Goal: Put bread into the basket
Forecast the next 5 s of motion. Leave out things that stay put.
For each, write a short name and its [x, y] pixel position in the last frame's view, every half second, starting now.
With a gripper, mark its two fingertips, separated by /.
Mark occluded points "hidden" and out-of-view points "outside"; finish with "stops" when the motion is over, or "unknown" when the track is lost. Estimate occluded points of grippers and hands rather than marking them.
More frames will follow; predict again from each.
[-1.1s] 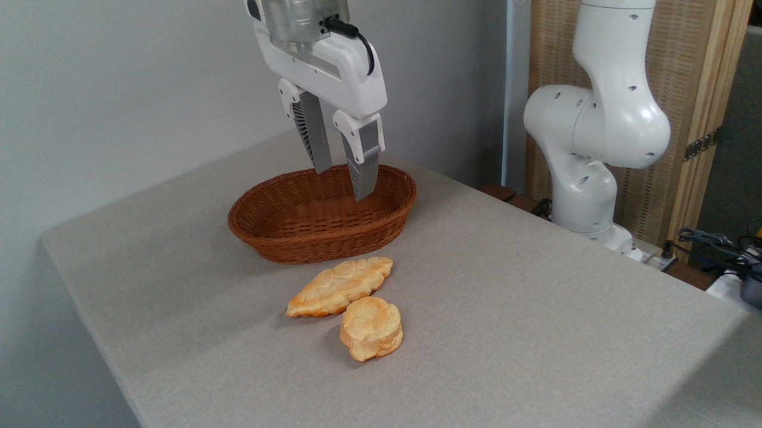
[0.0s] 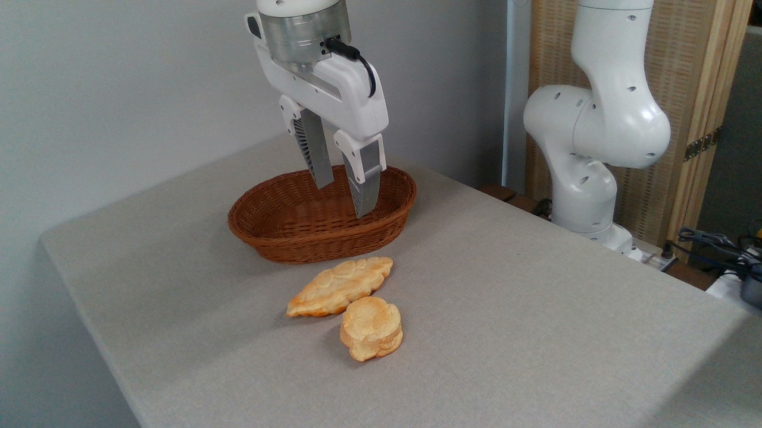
round bread roll: [371, 328] [371, 328] [371, 328] [371, 328] [373, 329] [375, 332] [357, 311] [315, 255] [301, 200] [306, 210] [307, 221]
robot gripper: [324, 187]/[364, 215] [312, 200]/[351, 230] [320, 237]/[356, 267] [342, 288]/[375, 319] [356, 314]/[383, 341] [363, 321]/[383, 342] [349, 303]/[364, 320] [307, 244]/[321, 261] [294, 192]/[307, 206] [296, 199]/[311, 215] [283, 194]/[306, 221]

